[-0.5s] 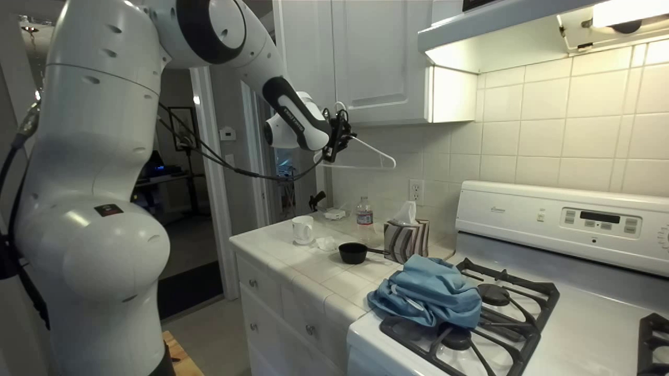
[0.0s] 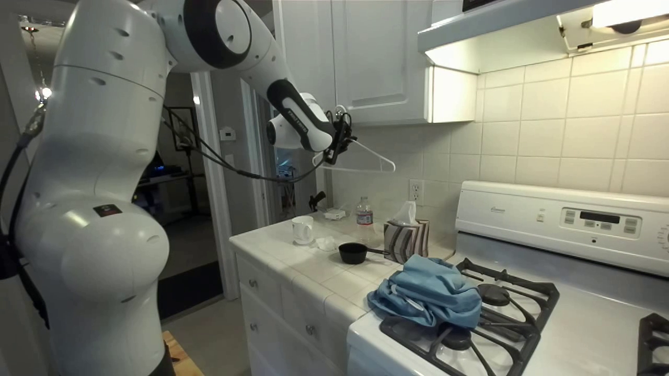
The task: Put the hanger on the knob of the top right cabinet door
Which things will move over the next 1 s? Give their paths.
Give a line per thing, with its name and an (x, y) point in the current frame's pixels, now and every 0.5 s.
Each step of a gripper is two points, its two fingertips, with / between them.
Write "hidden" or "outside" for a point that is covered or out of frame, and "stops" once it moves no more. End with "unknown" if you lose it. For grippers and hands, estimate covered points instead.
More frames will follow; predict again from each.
gripper: (354, 138)/(354, 140) (353, 144)/(352, 146) (349, 143)/(344, 156)

